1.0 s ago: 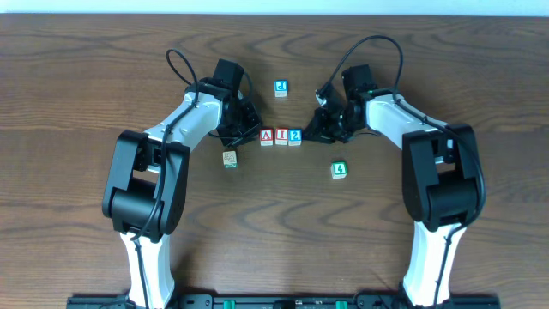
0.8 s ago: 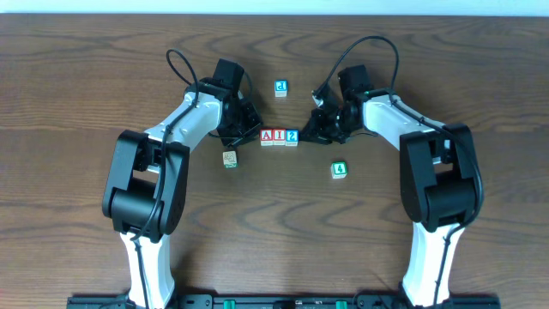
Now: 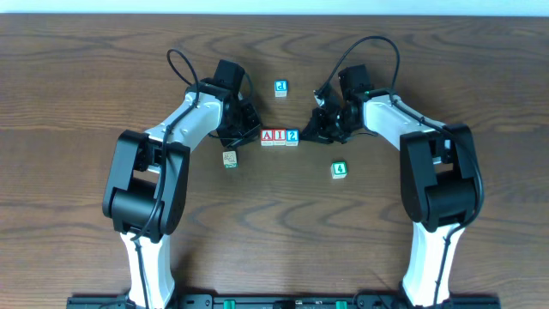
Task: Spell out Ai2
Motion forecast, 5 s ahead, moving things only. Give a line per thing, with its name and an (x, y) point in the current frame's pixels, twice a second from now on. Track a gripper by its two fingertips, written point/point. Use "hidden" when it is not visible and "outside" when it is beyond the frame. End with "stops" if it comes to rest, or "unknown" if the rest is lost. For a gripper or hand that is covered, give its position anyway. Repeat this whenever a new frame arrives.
robot's left gripper: (256, 137)/(257, 137) (241, 119)/(242, 119) (233, 143)/(234, 143) (202, 165)/(253, 169) (192, 174)/(243, 180) (121, 168)/(171, 154) (126, 204)/(167, 191) (131, 205)/(173, 198) stops
robot's right gripper: (302, 137)/(302, 137) (329, 116)/(329, 116) (391, 157)/(391, 157) (391, 197)/(444, 185) (392, 197)/(445, 185) (392, 197)/(445, 185) (392, 197)/(445, 185) (392, 197)/(445, 185) (392, 197)/(445, 185) (392, 197)/(445, 185) (398, 182)/(455, 166)

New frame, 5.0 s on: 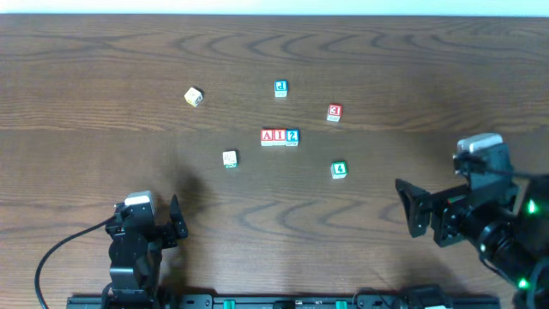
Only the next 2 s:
robot's right gripper: (398, 182)/(456, 164) (384, 223)/(433, 202) (367, 228)/(409, 212) stops

